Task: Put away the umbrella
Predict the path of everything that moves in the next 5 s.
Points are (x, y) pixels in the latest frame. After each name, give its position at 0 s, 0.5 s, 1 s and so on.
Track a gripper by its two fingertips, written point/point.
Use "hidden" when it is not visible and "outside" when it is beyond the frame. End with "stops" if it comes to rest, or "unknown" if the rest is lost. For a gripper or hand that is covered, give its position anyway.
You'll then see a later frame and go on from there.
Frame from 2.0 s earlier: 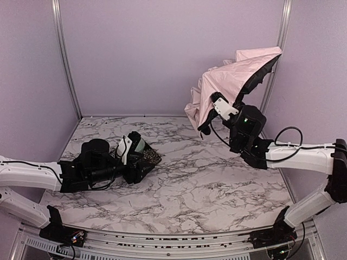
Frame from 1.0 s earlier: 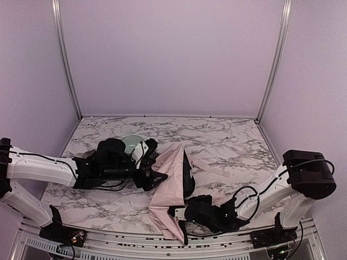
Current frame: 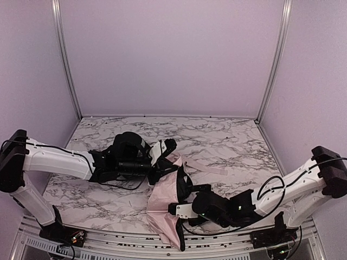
pink and black umbrella: (170, 201) (171, 195) (171, 196) (169, 198) (168, 199) (168, 200) (169, 197) (172, 185) (174, 175) (175, 164) (178, 172)
robot's left gripper: (177, 168)/(177, 168) (174, 198)/(174, 198) (165, 236)/(165, 236) (161, 237)/(160, 239) (158, 223)/(155, 245) (136, 192)/(141, 220) (134, 185)/(146, 209) (135, 168)/(153, 187) (136, 178)/(150, 194) (148, 187)/(149, 189) (147, 177)/(148, 180)
robot's right gripper: (187, 211)/(189, 187) (194, 189)/(200, 159) (187, 206)/(190, 187) (189, 215)/(191, 205) (189, 198)/(189, 197) (188, 204)/(189, 197) (188, 207)/(188, 207) (196, 171)/(196, 170) (192, 163)/(192, 162) (191, 161)/(192, 161) (194, 184)/(194, 183)

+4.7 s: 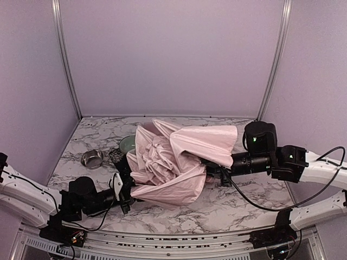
pink and black umbrella: (176, 162) (179, 181) (180, 195) (177, 198) (174, 199) (173, 199) (171, 197) (170, 196) (171, 198) (173, 198) (172, 194)
robot's left gripper: (147, 184)/(148, 186) (156, 180)/(157, 183) (168, 188)/(168, 191) (154, 151)/(168, 167) (145, 133)/(160, 146) (164, 203)/(161, 234) (170, 208)/(170, 208) (162, 194)/(162, 194) (162, 197)/(162, 197) (162, 198)/(162, 198) (159, 199)/(159, 199)
robot's right gripper: (192, 171)/(192, 170) (196, 202)/(196, 201) (201, 220)/(201, 220) (198, 224)/(198, 223) (197, 224)/(196, 224) (194, 223)/(194, 222) (194, 223)/(194, 222) (194, 221)/(193, 218) (191, 216)/(190, 188) (196, 195)/(200, 181) (192, 216)/(195, 202)

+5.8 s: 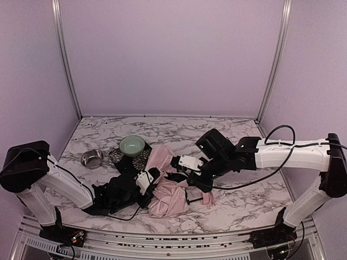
pink and black umbrella: (169, 185) (163, 171) (164, 173) (164, 172) (165, 171) (169, 169) (178, 147) (180, 138) (181, 129) (181, 128) (188, 114)
robot's left gripper: (156, 185)/(156, 185) (155, 167)/(155, 167) (156, 172)/(156, 172) (159, 175)/(159, 175) (161, 177)/(161, 177) (145, 153)/(158, 174) (148, 178)/(155, 196) (164, 174)/(174, 192) (162, 173)/(171, 186) (172, 185)/(172, 185) (160, 187)/(160, 187)
robot's right gripper: (187, 184)/(187, 184) (181, 207)/(182, 205) (190, 191)/(193, 174) (191, 196)/(191, 180) (185, 189)/(185, 183) (186, 185)/(186, 184) (191, 162)/(191, 161) (196, 143)/(196, 143) (196, 139)/(196, 139) (197, 137)/(197, 137) (207, 120)/(207, 119)

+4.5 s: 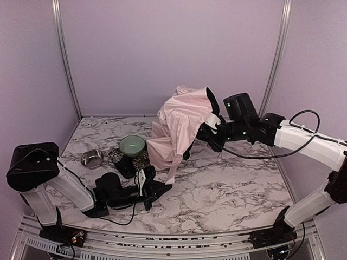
pink and black umbrella: (181, 128) (189, 113) (182, 151) (176, 191) (173, 197) stops
robot's left gripper: (171, 186)/(171, 186) (160, 186)/(160, 186) (158, 161)/(158, 161) (165, 152)/(165, 152) (165, 151)/(165, 151) (149, 125)/(161, 136) (143, 113)/(158, 125) (161, 189)/(164, 213) (158, 175)/(166, 197) (172, 182)/(173, 185) (167, 185)/(167, 185)
robot's right gripper: (198, 136)/(198, 136) (207, 121)/(207, 120) (206, 168)/(205, 167) (202, 215)/(202, 214) (197, 220)/(196, 219) (196, 219)/(196, 218) (196, 218)/(196, 218) (195, 218)/(195, 218) (194, 216)/(194, 216) (192, 216)/(190, 202) (196, 215)/(193, 196)

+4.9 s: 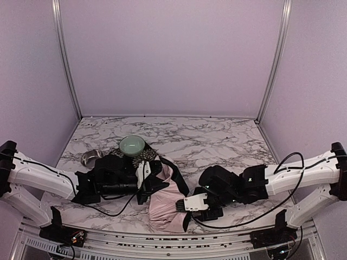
pink and black umbrella: (170, 197) (171, 198) (172, 194) (175, 175) (178, 165) (181, 157) (182, 153) (182, 151) (184, 161) (185, 165) (186, 163)
robot's left gripper: (168, 184)/(168, 184) (165, 193)/(165, 193) (167, 209)/(167, 209) (165, 214)/(163, 230) (156, 168)/(162, 193) (176, 186)/(179, 196) (150, 165)/(159, 189) (150, 168)/(160, 188) (131, 164)/(134, 187) (157, 171)/(159, 185) (152, 150)/(163, 168)
robot's right gripper: (196, 217)/(193, 199) (195, 214)/(193, 200) (192, 206)/(192, 205) (197, 179)/(197, 179) (199, 176)/(199, 175) (201, 168)/(201, 167) (206, 159)/(206, 158) (205, 155)/(206, 154) (203, 156)/(203, 155) (199, 163)/(200, 162) (206, 153)/(207, 153)

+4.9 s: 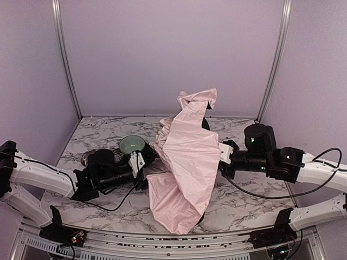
pink and black umbrella: (185, 165) (187, 150) (188, 141) (188, 156) (184, 181) (179, 189) (174, 197) (172, 199) (169, 198) (167, 199) (168, 201)
robot's left gripper: (156, 155)/(164, 172) (142, 144)/(150, 162) (160, 173)/(165, 181) (169, 166)/(169, 166) (168, 165)/(168, 165) (158, 159)/(166, 171) (134, 131)/(152, 144) (165, 194)/(164, 220) (169, 191)/(169, 192) (155, 182)/(155, 183) (160, 178)/(160, 178)
robot's right gripper: (204, 158)/(204, 157) (213, 144)/(214, 143) (209, 147)/(209, 146) (203, 164)/(203, 163) (201, 201)/(201, 201) (195, 215)/(195, 214) (194, 212)/(194, 212) stops

